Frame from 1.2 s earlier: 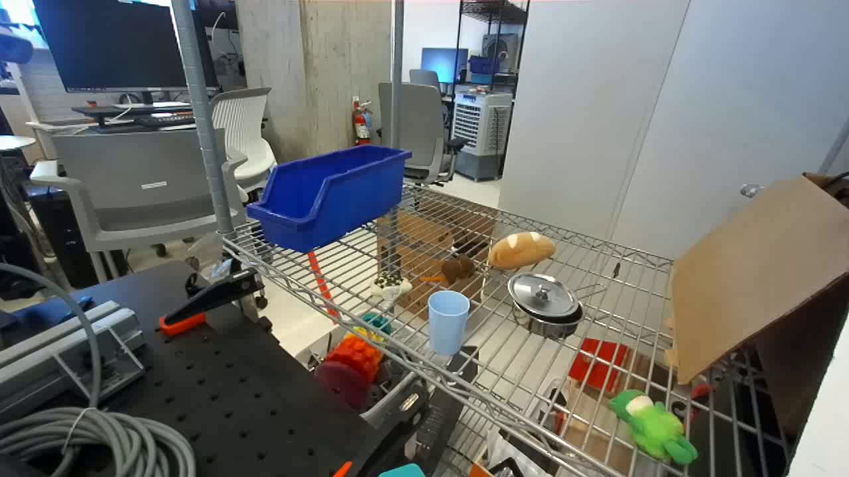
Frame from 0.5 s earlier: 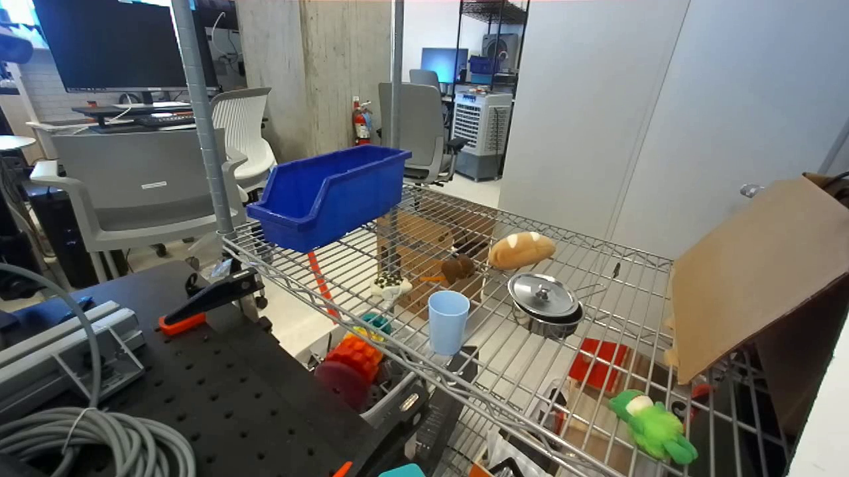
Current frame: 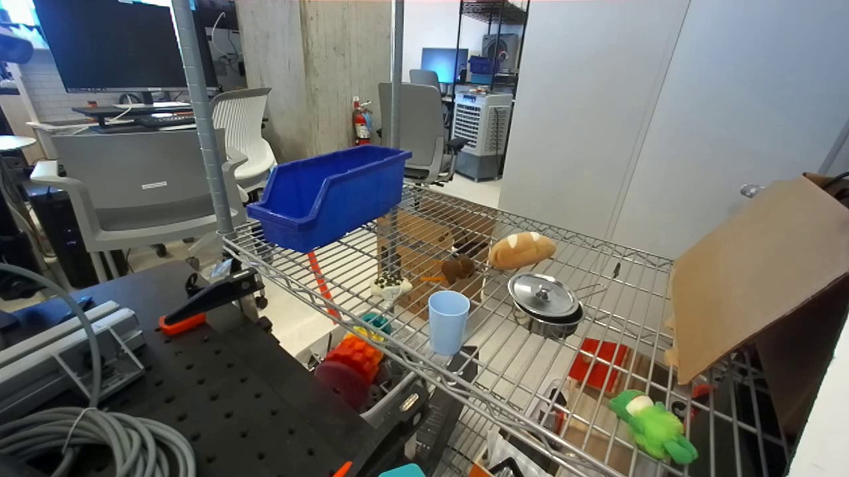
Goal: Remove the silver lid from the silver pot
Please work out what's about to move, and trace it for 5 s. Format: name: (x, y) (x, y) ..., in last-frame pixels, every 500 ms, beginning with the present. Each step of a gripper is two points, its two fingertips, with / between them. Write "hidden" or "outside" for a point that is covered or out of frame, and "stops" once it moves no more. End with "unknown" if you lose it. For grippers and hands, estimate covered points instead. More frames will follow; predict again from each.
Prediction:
silver lid: (543, 294) (543, 294) (543, 294) (543, 294) (543, 294) (544, 295) (542, 291) (504, 243) (453, 243) (400, 257) (354, 270)
gripper: outside (569, 117)/(484, 116) (576, 211)/(508, 192) (570, 271)/(513, 245) (567, 299)/(518, 269) (559, 302)/(533, 283) (551, 292)/(542, 285) (522, 249)/(513, 242) (411, 210)/(404, 205) (356, 243)/(348, 238) (362, 267)/(353, 263)

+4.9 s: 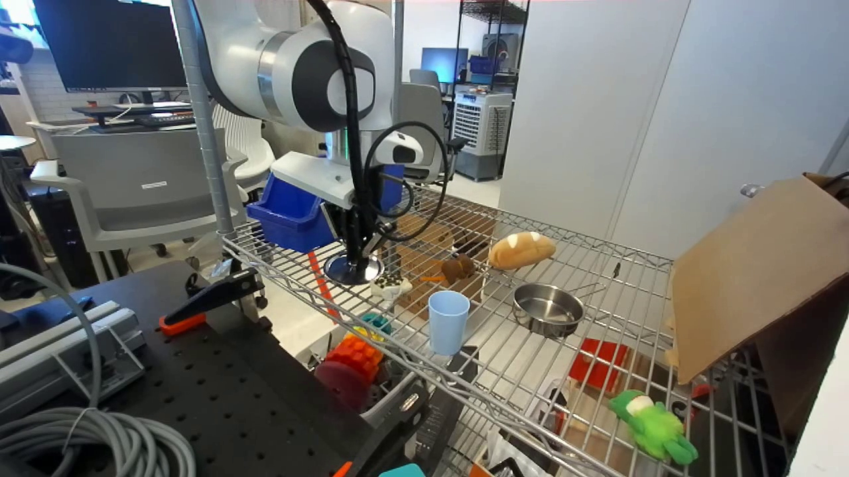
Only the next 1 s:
gripper: (362, 265)/(354, 261) (368, 268)/(344, 257) (378, 242)/(328, 223)

